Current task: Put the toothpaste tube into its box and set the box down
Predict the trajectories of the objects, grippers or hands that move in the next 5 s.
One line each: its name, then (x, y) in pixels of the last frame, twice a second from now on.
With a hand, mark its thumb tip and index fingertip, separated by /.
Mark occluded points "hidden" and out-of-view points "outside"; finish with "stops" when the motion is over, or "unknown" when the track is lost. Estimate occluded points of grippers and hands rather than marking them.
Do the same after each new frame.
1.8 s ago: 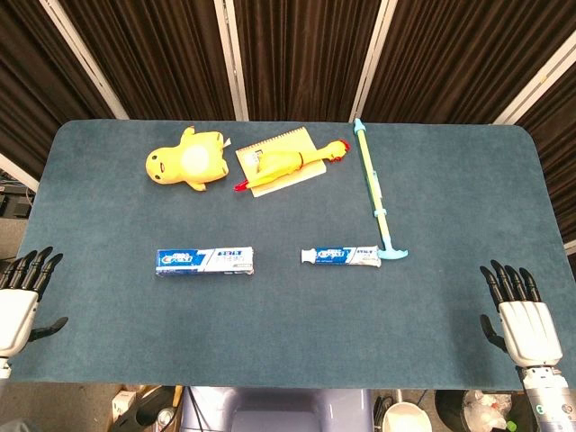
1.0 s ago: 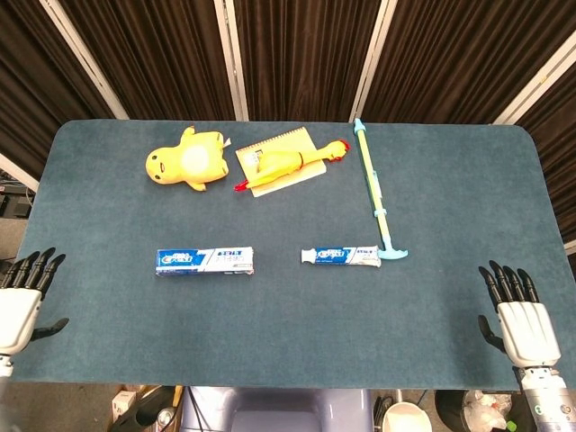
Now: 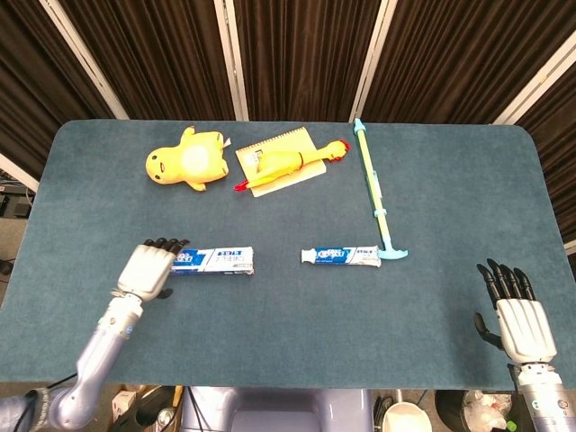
blue and white toothpaste box: (205, 261) (205, 261) (205, 260) (206, 258) (196, 240) (183, 229) (178, 240) (182, 241) (182, 241) (188, 244) (209, 242)
blue and white toothpaste tube: (341, 257) (341, 257) (341, 257) (341, 257) (341, 257) (341, 257) (341, 257) (341, 257) (343, 258) (341, 258) (357, 238)
left robot hand: (171, 291)/(187, 241) (188, 282)/(203, 236) (187, 279)/(197, 245) (187, 276)/(196, 247) (177, 259)/(184, 229) (167, 251)/(171, 218) (165, 261)/(169, 227) (168, 262)/(173, 229) (169, 262)/(174, 229) (175, 264)/(180, 230) (194, 260)/(200, 229)
right robot hand: (477, 313)/(478, 266) (478, 314)/(481, 266) (479, 314)/(481, 266) (478, 314)/(480, 266) (453, 312)/(448, 266) (395, 301)/(383, 260) (356, 281)/(342, 245) (353, 273)/(341, 241) (360, 271)/(351, 247) (360, 272)/(352, 249) (380, 253)/(372, 230)

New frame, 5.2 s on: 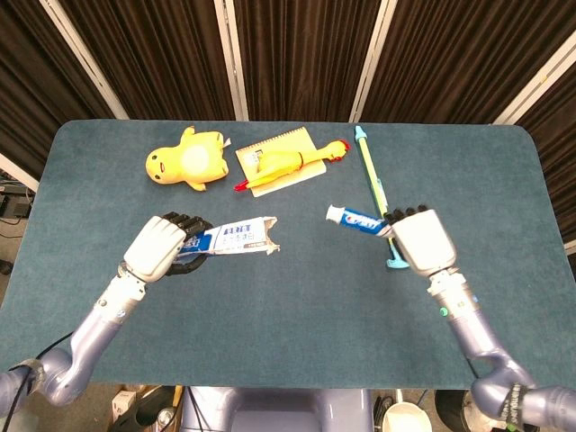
blue and white toothpaste box: (220, 239) (234, 228) (242, 219) (246, 214) (260, 218) (272, 221) (276, 222) (284, 224) (300, 228) (315, 227) (327, 225)
blue and white toothpaste tube: (369, 224) (397, 185) (386, 194) (372, 210) (367, 213) (363, 216) (358, 221) (356, 221) (358, 219) (354, 222) hidden
left robot hand: (204, 257)/(212, 227) (219, 242)/(225, 215) (225, 233)/(231, 206) (228, 228)/(234, 201) (242, 231)/(249, 204) (254, 234)/(262, 206) (260, 235)/(268, 206) (267, 238)/(275, 209) (278, 241)/(289, 212) (292, 242)/(304, 211) (303, 241)/(314, 211)
right robot hand: (393, 239)/(386, 217) (426, 202)/(419, 175) (418, 210)/(409, 183) (406, 224)/(393, 198) (401, 225)/(387, 200) (398, 228)/(384, 203) (393, 232)/(378, 208) (391, 232)/(377, 210) (393, 230)/(378, 207) (387, 233)/(373, 211) (388, 232)/(375, 209)

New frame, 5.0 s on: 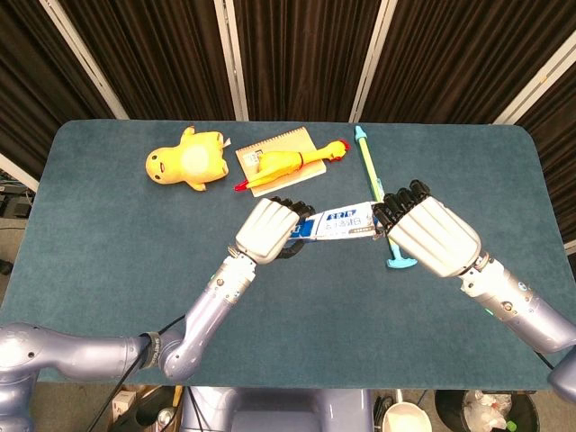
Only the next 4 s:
blue and white toothpaste box: (327, 225) (337, 220) (337, 220) (325, 212) (316, 203) (269, 220) (236, 257) (240, 271) (241, 274)
left robot hand: (303, 241)/(314, 211) (317, 238)/(326, 208) (318, 237)/(326, 207) (311, 229)/(315, 197) (307, 221)/(309, 190) (252, 239)/(257, 209) (218, 273)/(224, 246) (213, 287)/(229, 253) (181, 286)/(195, 239)
right robot hand: (388, 232)/(375, 209) (391, 230)/(376, 203) (396, 229)/(358, 181) (400, 229)/(358, 181) (412, 225)/(368, 175) (434, 222)/(395, 170) (421, 234)/(379, 185) (426, 239)/(385, 188) (432, 261)/(406, 215)

